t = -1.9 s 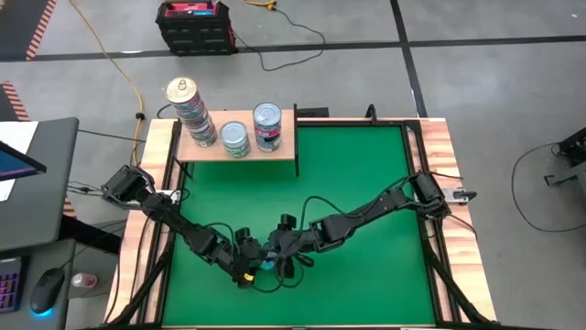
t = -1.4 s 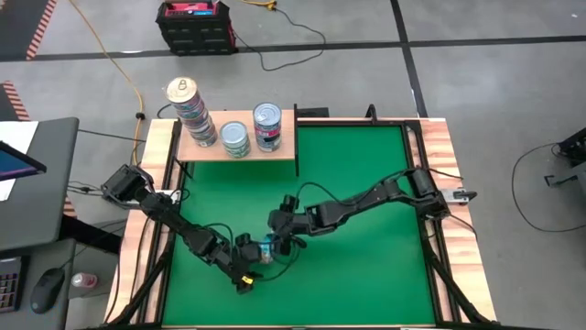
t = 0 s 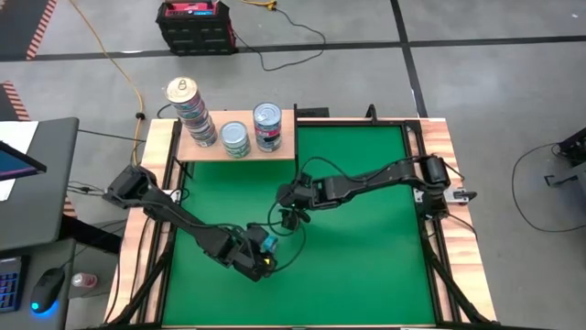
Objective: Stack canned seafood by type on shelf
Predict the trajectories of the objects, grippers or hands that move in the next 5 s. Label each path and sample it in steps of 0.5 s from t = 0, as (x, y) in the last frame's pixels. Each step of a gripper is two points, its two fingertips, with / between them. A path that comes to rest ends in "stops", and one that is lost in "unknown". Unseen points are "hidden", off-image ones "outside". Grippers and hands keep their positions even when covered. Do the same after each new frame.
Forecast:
small blue-labelled tuna can: (269, 244) (270, 238) (271, 232) (268, 225) (268, 222) (270, 218) (273, 214) (273, 205) (276, 162) (280, 112) (268, 101)
robot's left gripper: (261, 244)/(272, 254) (264, 245)/(269, 252) (266, 237)/(269, 245) (261, 224)/(262, 232) (261, 222)/(262, 231) (266, 218)/(266, 227) (267, 215)/(267, 225) (261, 196)/(263, 211) (238, 176)/(243, 194) (250, 181)/(256, 200) (245, 168)/(254, 186)
robot's right gripper: (280, 210)/(286, 194) (285, 216)/(290, 200) (292, 223)/(293, 205) (285, 232)/(285, 213) (274, 223)/(274, 205) (270, 225)/(269, 206) (267, 215)/(267, 201) (268, 205)/(268, 197) (267, 169)/(268, 164) (277, 104)/(280, 103) (267, 87)/(270, 88)

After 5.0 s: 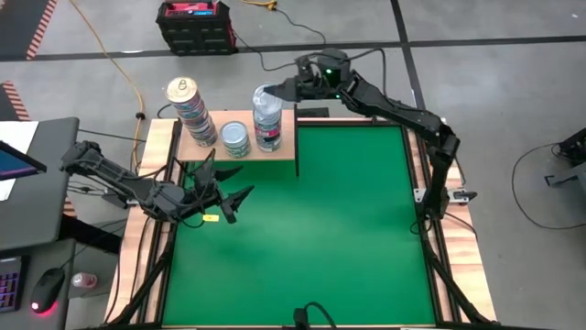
robot's left gripper: (244, 168)/(254, 185) (239, 160)/(251, 177) (238, 158)/(251, 176) (239, 160)/(252, 177) (240, 160)/(253, 177) (252, 171)/(258, 194) (248, 167)/(255, 189) (245, 189)/(242, 207) (242, 194)/(239, 202) (231, 200)/(229, 204) (223, 210)/(223, 211)
robot's right gripper: (266, 88)/(269, 88) (267, 96)/(271, 96) (261, 101)/(265, 100) (262, 100)/(267, 99) (260, 101)/(267, 99) (257, 97)/(263, 92) (259, 90)/(265, 84) (308, 123)/(312, 110) (332, 172)/(335, 165) (352, 176)/(354, 173) (359, 182)/(360, 181)

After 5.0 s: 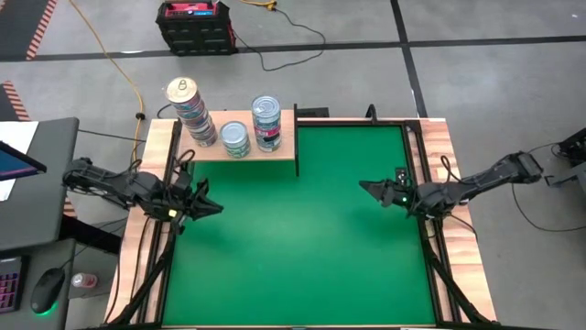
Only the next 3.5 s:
robot's left gripper: (224, 210)/(223, 210) (225, 192)/(225, 192) stops
robot's right gripper: (359, 182)/(360, 182) (362, 178)/(363, 177) (360, 196)/(362, 194) stops

